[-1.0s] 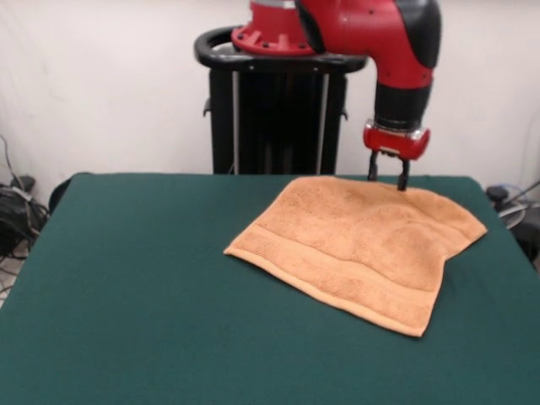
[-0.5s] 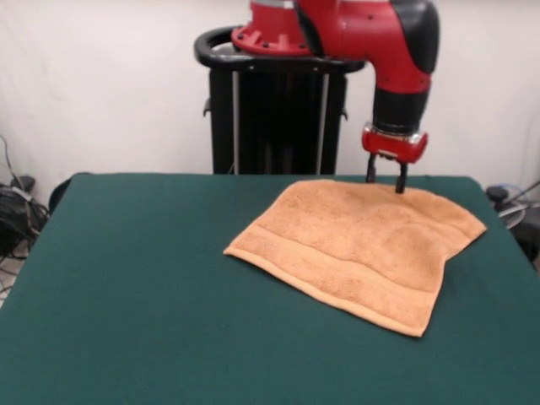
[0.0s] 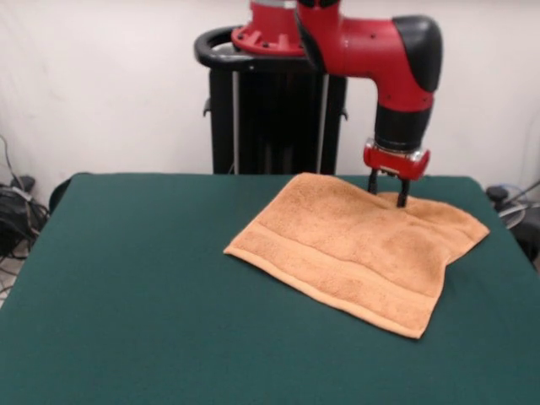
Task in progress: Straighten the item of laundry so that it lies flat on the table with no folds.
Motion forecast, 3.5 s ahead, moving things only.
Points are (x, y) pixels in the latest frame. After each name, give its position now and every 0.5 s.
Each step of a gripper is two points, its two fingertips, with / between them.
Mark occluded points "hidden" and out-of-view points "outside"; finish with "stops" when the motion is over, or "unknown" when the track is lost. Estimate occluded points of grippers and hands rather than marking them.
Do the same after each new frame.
orange towel: (359, 245) (359, 245) (359, 245) (359, 245) (359, 245) (360, 245) (377, 235) (397, 222)
gripper: (399, 206)/(379, 200) (399, 206)/(379, 200) (399, 206)/(378, 200) (399, 206)/(378, 200) (399, 205)/(379, 199) (402, 205)/(382, 198) (426, 196)/(409, 187) (455, 174)/(441, 164)

